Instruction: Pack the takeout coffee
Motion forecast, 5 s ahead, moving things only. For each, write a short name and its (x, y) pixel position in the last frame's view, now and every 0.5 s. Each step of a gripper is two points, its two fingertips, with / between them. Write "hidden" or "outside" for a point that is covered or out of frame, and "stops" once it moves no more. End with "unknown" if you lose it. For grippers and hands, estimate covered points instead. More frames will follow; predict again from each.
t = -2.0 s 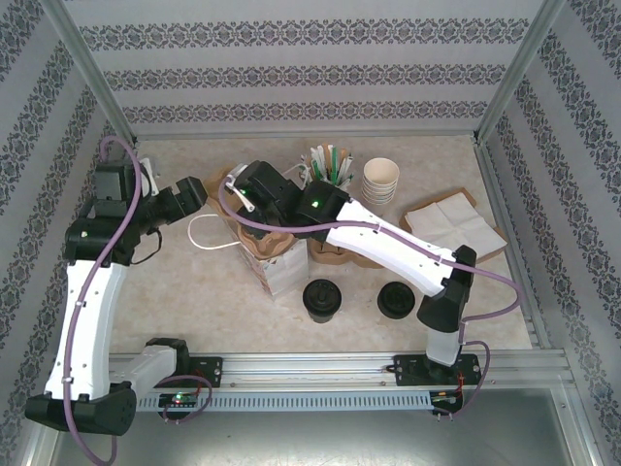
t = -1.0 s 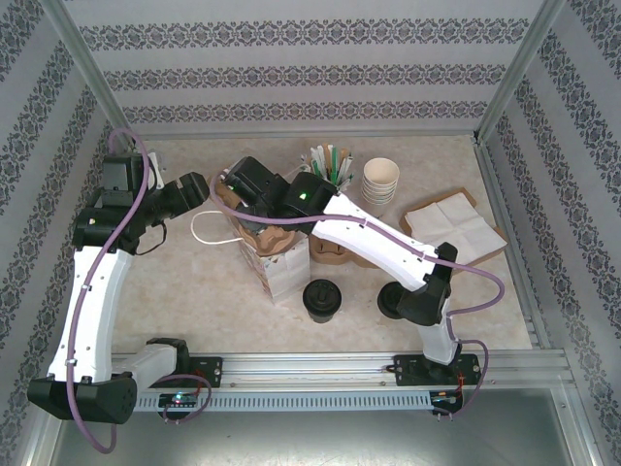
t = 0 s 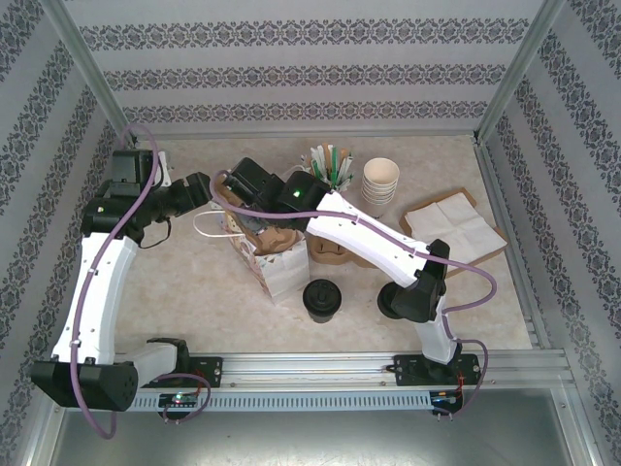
brown pulp cup carrier: (256, 215) (256, 215) (256, 214) (256, 214) (258, 215) (259, 217) (261, 219) (263, 221) (264, 223) (264, 225) (264, 230)
robot's left gripper: (181, 201)/(209, 189) (188, 204)/(212, 193) (189, 206)/(213, 195) (188, 203)/(213, 192) (194, 215)/(207, 209) (202, 218)/(204, 217) (201, 220)/(202, 220) (202, 224)/(202, 224) (203, 227)/(203, 226) (204, 229)/(204, 229) (206, 234)/(207, 234)
robot's right gripper: (252, 213)/(259, 209) (251, 213)/(257, 208) (253, 212)/(259, 208) (250, 211)/(256, 207) (251, 210)/(257, 206) (255, 211)/(261, 207) (260, 214)/(266, 210) (261, 217)/(268, 213) (262, 223)/(268, 219) (263, 224)/(269, 221) (264, 230)/(269, 227)

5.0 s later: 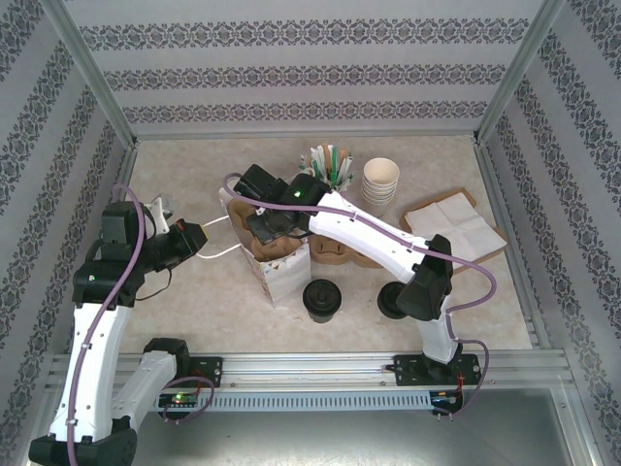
brown pulp cup carrier: (264, 230) (267, 240) (267, 242) (268, 244) (268, 244) (268, 245) (269, 248) stops
robot's right gripper: (264, 230)/(269, 227) (266, 237)/(270, 235) (266, 239)/(269, 237) (265, 242)/(269, 240) (264, 241)/(268, 239) (265, 240)/(269, 238) (268, 243)/(271, 242) (267, 253)/(270, 252) (266, 254)/(268, 253) (263, 244)/(269, 241) (264, 234)/(274, 228)

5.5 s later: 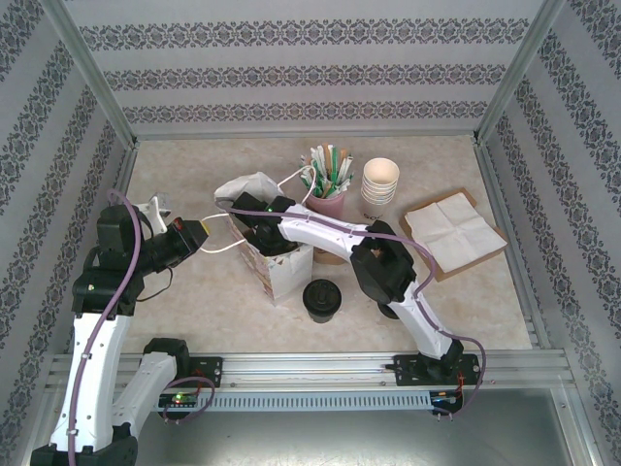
robot's right gripper: (265, 250)/(274, 245) (263, 252)/(272, 248) (262, 248)/(272, 243) (267, 248)/(268, 247) (266, 250)/(267, 250) (259, 240)/(263, 238) (246, 216)/(250, 214) (262, 192)/(269, 187) (324, 220)/(338, 208) (344, 269)/(360, 252) (337, 302)/(347, 277)

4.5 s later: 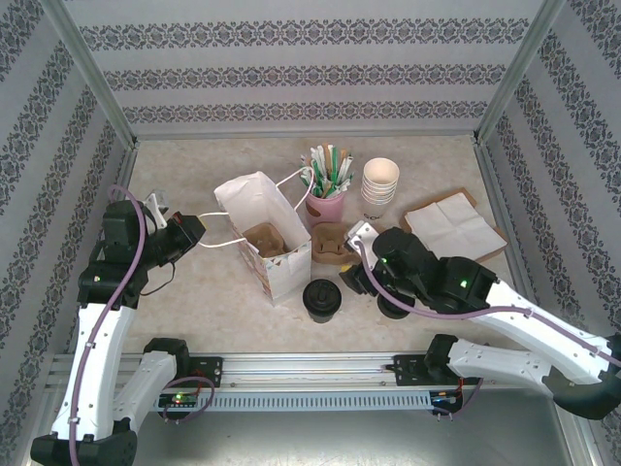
black lidded coffee cup: (321, 300) (321, 300) (321, 300) (321, 300) (321, 300) (321, 300) (321, 300) (321, 300) (324, 298) (321, 284) (308, 254)
robot's right gripper: (344, 268)/(360, 251) (337, 301)/(347, 277) (335, 320)/(336, 281) (327, 313)/(326, 279) (323, 312)/(322, 278) (322, 313)/(321, 279) (322, 312)/(321, 282) (321, 312)/(320, 282) (323, 307)/(323, 282) (323, 294)/(328, 268) (319, 269)/(328, 242)

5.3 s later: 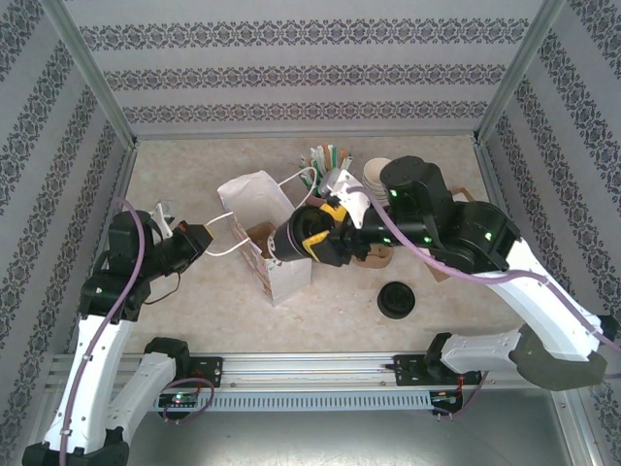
black lidded coffee cup: (300, 235) (273, 210) (275, 223) (276, 236) (278, 245) (278, 247) (279, 249) (279, 251) hidden hidden hidden
robot's right gripper: (308, 242)/(320, 216) (271, 209)/(292, 194) (268, 221)/(290, 208) (261, 233)/(283, 220) (264, 240)/(285, 227) (264, 242)/(285, 230) (266, 250)/(287, 237) (267, 254)/(287, 242) (268, 260)/(288, 247) stops

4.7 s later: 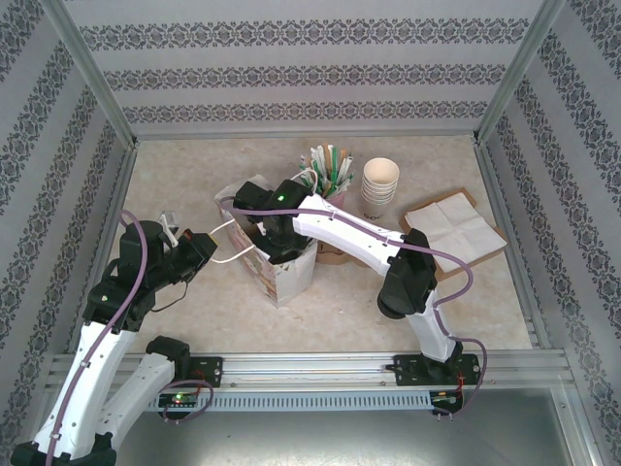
white patterned paper bag: (269, 239) (269, 239) (269, 239) (268, 239) (267, 242) (263, 249) (261, 250) (264, 250) (271, 260) (275, 266) (274, 261)
robot's left gripper: (217, 242)/(217, 242) (218, 242)/(218, 242) (218, 242)/(219, 242) (219, 242)/(219, 242) (218, 242)/(218, 242) (218, 242)/(218, 241) (217, 241)/(217, 241) (212, 234)/(213, 233) (209, 226)/(210, 226) stops
robot's right gripper: (268, 261)/(288, 249) (268, 263)/(288, 251) (266, 261)/(285, 249) (264, 263)/(282, 250) (263, 268)/(281, 255) (262, 276)/(277, 261) (260, 281)/(275, 265) (260, 278)/(277, 265) (257, 279)/(276, 266) (261, 279)/(278, 268) (272, 261)/(284, 254)

